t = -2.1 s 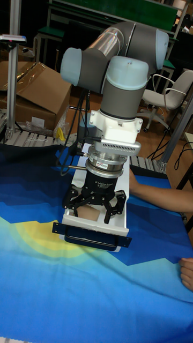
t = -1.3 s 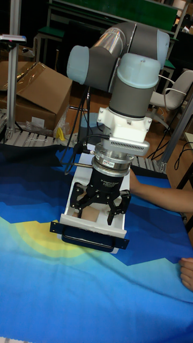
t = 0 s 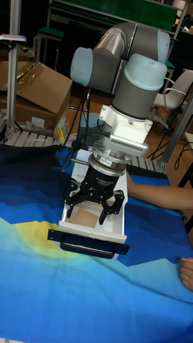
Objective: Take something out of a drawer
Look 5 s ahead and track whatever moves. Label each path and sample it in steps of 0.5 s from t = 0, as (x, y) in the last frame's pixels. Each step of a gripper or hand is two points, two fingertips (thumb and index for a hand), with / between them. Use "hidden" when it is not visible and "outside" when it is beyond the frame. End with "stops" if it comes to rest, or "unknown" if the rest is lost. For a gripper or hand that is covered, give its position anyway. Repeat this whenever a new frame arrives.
large wooden block: (84, 221) (86, 221) (87, 221) (89, 217) (91, 212) (92, 208) (93, 201) (96, 192) (99, 182) (107, 180) (118, 183)
white drawer unit with black handle: (94, 207) (94, 207) (94, 207) (94, 207) (94, 206) (93, 204) stops
black two-finger gripper: (68, 217)/(101, 224) (71, 221)/(100, 227) (74, 224)/(99, 229) (76, 222)/(101, 228) (78, 216)/(103, 222) (80, 209)/(105, 215) (83, 202)/(107, 207) (86, 192)/(110, 197) (89, 183)/(113, 188) (98, 181)/(122, 185) (110, 184)/(135, 187)

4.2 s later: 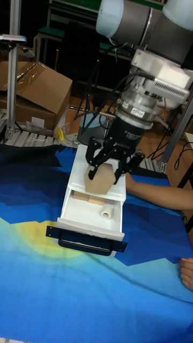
large wooden block: (100, 179) (111, 182) (117, 178) (113, 165) (111, 161) (106, 162) (103, 163) (97, 165) (69, 168) (40, 171) (23, 175)
black two-finger gripper: (90, 179)/(115, 184) (103, 182)/(127, 186) (108, 179)/(133, 182) (105, 165)/(130, 169) (102, 161)/(126, 164) (98, 162)/(122, 165) (94, 164)/(118, 167) (88, 166)/(112, 168) (58, 170)/(84, 170) (28, 173)/(55, 172) (10, 177)/(38, 179)
hand on the left: (120, 187)/(121, 170) (120, 187)/(121, 170) (120, 187)/(121, 170) (121, 188)/(122, 171) (124, 190)/(124, 176) (130, 194)/(128, 187) (135, 197)/(131, 197) (135, 197)/(132, 198) (135, 198)/(132, 198) (135, 198)/(132, 199) (141, 197)/(137, 198)

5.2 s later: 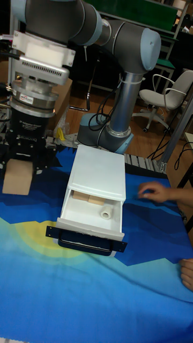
large wooden block: (17, 177) (4, 172) (2, 180) (2, 192) (13, 191) (32, 181) (51, 171) (69, 167) (87, 164) (102, 161) (106, 160)
black two-finger gripper: (4, 179)/(32, 182) (1, 175)/(16, 177) (0, 183)/(13, 186) (0, 195)/(13, 198) (9, 194)/(26, 196) (23, 183)/(45, 185) (38, 172)/(65, 174) (56, 168)/(83, 171) (75, 164)/(101, 168) (91, 161)/(115, 165) (95, 160)/(120, 164)
hand on the left: (144, 196)/(139, 198) (151, 208)/(145, 207) (147, 213)/(143, 212) (142, 216)/(138, 217) (139, 217)/(136, 219) stops

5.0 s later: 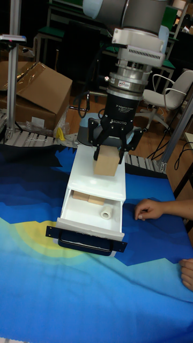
large wooden block: (106, 160) (103, 164) (101, 167) stops
black two-finger gripper: (95, 160)/(120, 164) (93, 163)/(117, 167) (90, 166)/(114, 170) (90, 168)/(113, 171) (91, 168)/(114, 170) (91, 162)/(115, 163) (88, 155)/(112, 156) (80, 152)/(97, 153) (73, 149)/(81, 150) (66, 148)/(68, 149) (64, 153)/(66, 154)
hand on the left: (139, 217)/(136, 219) (139, 217)/(136, 219) (139, 217)/(136, 219) (139, 217)/(136, 219) (139, 217)/(136, 219) (139, 217)/(136, 220) (140, 218)/(137, 221) (147, 224)/(144, 226) (154, 230)/(151, 230) (161, 234)/(158, 235) (165, 235)/(163, 236)
hand on the right: (183, 260)/(179, 263) (183, 260)/(179, 263) (183, 260)/(179, 263) (183, 260)/(179, 263) (183, 260)/(179, 263) (183, 260)/(179, 263) (183, 260)/(179, 262) (185, 259)/(181, 262) (186, 258)/(182, 261) (188, 258)/(184, 261) outside

